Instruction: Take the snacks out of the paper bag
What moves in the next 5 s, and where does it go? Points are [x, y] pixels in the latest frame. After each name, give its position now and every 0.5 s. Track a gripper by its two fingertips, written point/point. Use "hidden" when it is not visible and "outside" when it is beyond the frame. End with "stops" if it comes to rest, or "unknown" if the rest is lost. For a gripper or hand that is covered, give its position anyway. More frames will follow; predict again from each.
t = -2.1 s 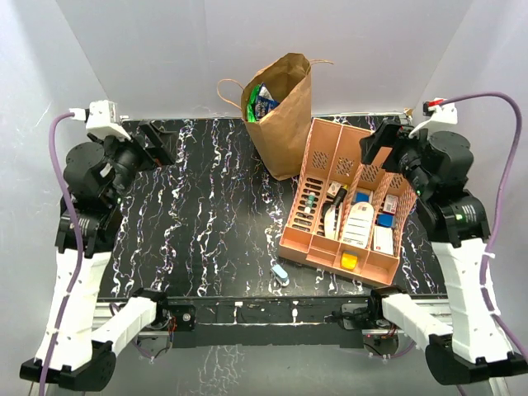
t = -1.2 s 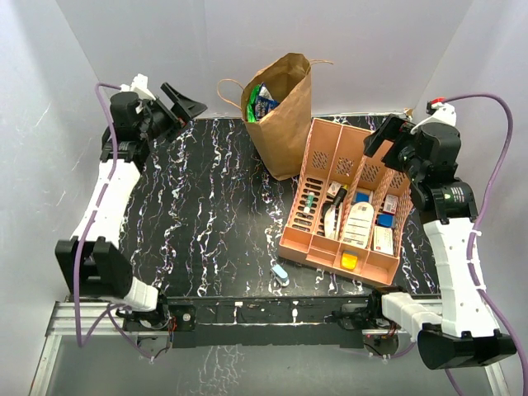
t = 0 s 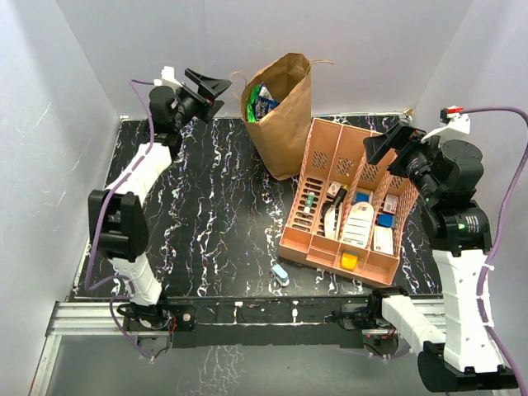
brown paper bag: [280, 116] [280, 116] [280, 116] [280, 116] [279, 116] [261, 119] [208, 132] [174, 144] [185, 145] stops
green cassava chips bag: [255, 106] [255, 106] [255, 106] [255, 106] [253, 106] [232, 109] [178, 121] [150, 130] [165, 130] stops
blue snack bag with red lettering: [265, 106] [265, 106] [265, 106] [265, 106] [264, 105] [244, 107] [192, 117] [166, 127] [183, 130] stops
left gripper: [230, 82]/[223, 103] [238, 85]/[229, 104] [238, 87]/[226, 106] [233, 91]/[222, 106] [234, 91]/[230, 96] [206, 88]/[204, 91] [155, 98]/[153, 100] [134, 98]/[131, 101] [139, 97]/[136, 101] stops
right gripper: [365, 140]/[371, 163] [365, 140]/[371, 164] [365, 141]/[371, 165] [364, 141]/[371, 165] [361, 144]/[370, 168] [353, 151]/[366, 173] [342, 159]/[360, 181] [318, 170]/[339, 186] [278, 172]/[297, 184] [259, 140]/[272, 157] [241, 109]/[248, 130]

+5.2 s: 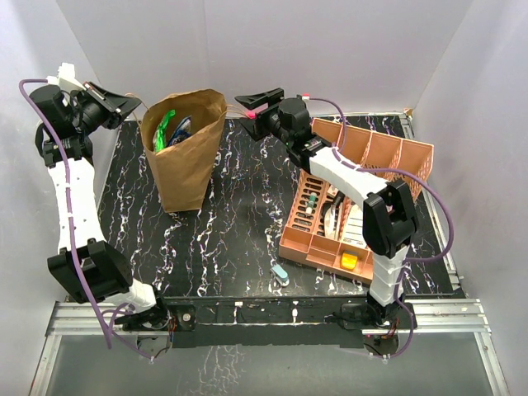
brown paper bag: [184, 145] [183, 145] [184, 145] [185, 146] [192, 145] [221, 140] [231, 144] [206, 168] [201, 180] [206, 171] [209, 176]
green cassava chips bag: [163, 133] [162, 133] [163, 133] [164, 132] [168, 132] [191, 131] [203, 148] [177, 185] [171, 199] [179, 193] [186, 205]
blue snack bag with red lettering: [181, 132] [180, 132] [182, 132] [184, 131] [187, 129] [208, 128] [217, 143] [189, 172] [184, 183] [197, 175] [203, 183]
left gripper: [141, 101]/[139, 104] [141, 101]/[139, 104] [141, 101]/[139, 104] [141, 101]/[139, 104] [143, 102]/[140, 105] [166, 112]/[164, 115] [193, 142]/[187, 151] [177, 182]/[168, 199] [148, 170]/[152, 195] [119, 107]/[142, 142] [133, 159]/[125, 175]
right gripper: [235, 98]/[240, 120] [229, 91]/[233, 108] [223, 83]/[227, 95] [219, 82]/[223, 94] [222, 80]/[225, 85] [244, 69]/[246, 72] [233, 89]/[235, 92] [190, 133]/[192, 136] [192, 147]/[195, 150] [209, 136]/[211, 139] [210, 137]/[212, 141]

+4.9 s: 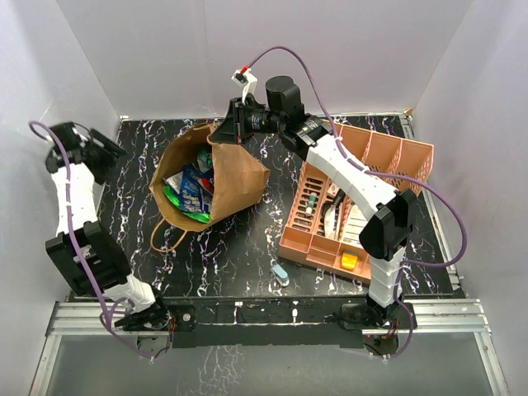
brown paper bag: [208, 176] [219, 179] [236, 186] [246, 184] [248, 170] [247, 173] stops
green cassava chips bag: [186, 205] [203, 209] [226, 215] [235, 212] [239, 202] [238, 205] [238, 207] [238, 207] hidden hidden hidden
blue snack bag with red lettering: [203, 182] [218, 187] [238, 194] [247, 191] [251, 182] stops
left gripper: [125, 152]/[115, 166] [173, 181]/[172, 201] [191, 175]/[191, 193] [190, 169]/[185, 186] [189, 184]/[179, 198] [213, 199]/[203, 215] [236, 206]/[231, 221] [246, 204]/[241, 219] [249, 199]/[244, 214] [251, 198]/[246, 212] [254, 195]/[249, 208]
right gripper: [210, 137]/[212, 140] [214, 140]/[216, 143] [220, 142]/[223, 146] [229, 128]/[231, 131] [236, 105]/[239, 108] [236, 107]/[238, 110] [236, 109]/[238, 112] stops

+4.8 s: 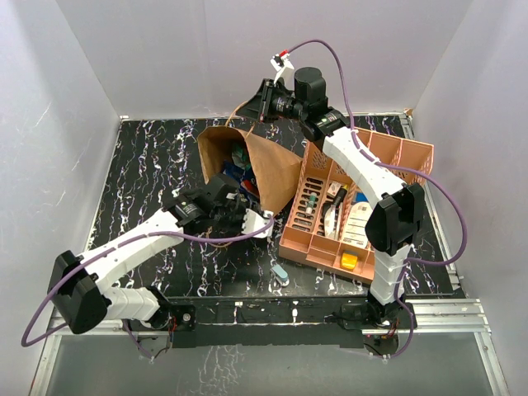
brown paper bag: [247, 175] [247, 174] [248, 173] [249, 169] [250, 164] [254, 155] [256, 149] stops
green cassava chips bag: hidden hidden hidden hidden hidden hidden [249, 162] [236, 133] [206, 166] [176, 201] [185, 220]
blue snack bag with red lettering: [249, 186] [249, 183] [248, 182] hidden hidden hidden hidden [262, 170] stops
left gripper: [252, 196]/[248, 210] [256, 194]/[250, 206] [256, 189]/[251, 201] [254, 182]/[251, 190] [252, 176]/[249, 181] [252, 172]/[250, 177] [238, 156]/[237, 160] [214, 116]/[212, 120] [188, 147]/[187, 151] [163, 182]/[161, 186] [187, 205]/[186, 209]
right gripper: [236, 111]/[238, 115] [236, 111]/[238, 115] [236, 111]/[239, 115] [236, 111]/[239, 114] [238, 107]/[241, 111] [247, 89]/[250, 92] [251, 84]/[253, 88] [250, 90]/[252, 93] [252, 92]/[254, 96] [254, 95]/[256, 98] [256, 95]/[258, 98]

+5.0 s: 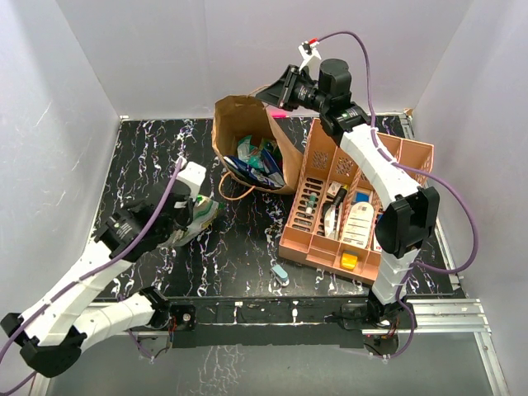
brown paper bag: [253, 147] [254, 146] [254, 146] [254, 146] [252, 161] [249, 177] stops
green cassava chips bag: [186, 221] [183, 217] [147, 167] [168, 186] stops
blue snack bag with red lettering: [259, 170] [260, 169] [260, 169] [260, 169] [254, 180] [247, 192] [245, 196] hidden [245, 198] [244, 194] [241, 187]
left gripper: [191, 206]/[189, 210] [189, 192]/[187, 196] [168, 156]/[165, 160] [184, 186]/[176, 194] [205, 191]/[194, 203] [225, 196]/[211, 210] [244, 193]/[236, 209] [254, 186]/[249, 203] [256, 189]/[249, 203] [251, 193]/[247, 200] [233, 186]/[232, 191]
right gripper: [256, 95]/[258, 98] [258, 99]/[261, 102] [258, 101]/[261, 105] [253, 111]/[256, 114] [250, 120]/[252, 123] [246, 128]/[249, 131] [246, 129]/[249, 132] [248, 127]/[250, 130] [248, 126]/[251, 130] [249, 124]/[252, 127] [251, 122]/[253, 125]

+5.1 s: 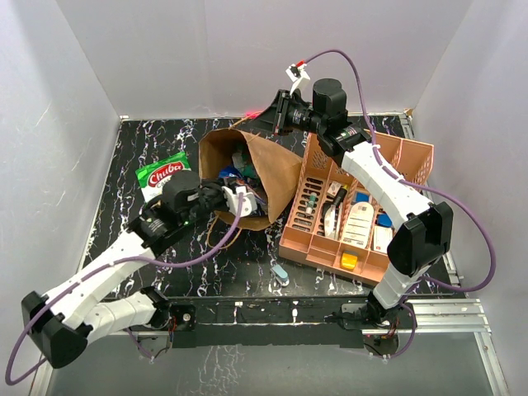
brown paper bag: [248, 177] [248, 176] [249, 175] [251, 167] [254, 167] [255, 169] [254, 169] [252, 169] [252, 170] [250, 179] [248, 188]
blue snack bag with red lettering: [241, 186] [216, 186] [173, 181] [185, 192] [181, 187] [178, 182] [178, 184] stops
left gripper: [231, 185]/[229, 190] [190, 177]/[189, 182] [152, 171]/[151, 176] [175, 185]/[173, 190] [182, 186]/[179, 192] [193, 191]/[183, 200] [189, 193]/[170, 194] [184, 195]/[158, 188] [181, 198]/[158, 187] [205, 182]/[217, 200] [232, 223]/[238, 241]
right gripper: [251, 121]/[253, 125] [252, 123]/[255, 127] [254, 125]/[257, 128] [264, 121]/[267, 125] [268, 122]/[270, 125] [271, 123]/[273, 126] [270, 125]/[273, 128] [270, 126]/[272, 129] [268, 128]/[271, 131] [258, 144]/[261, 147] [252, 153]/[255, 157]

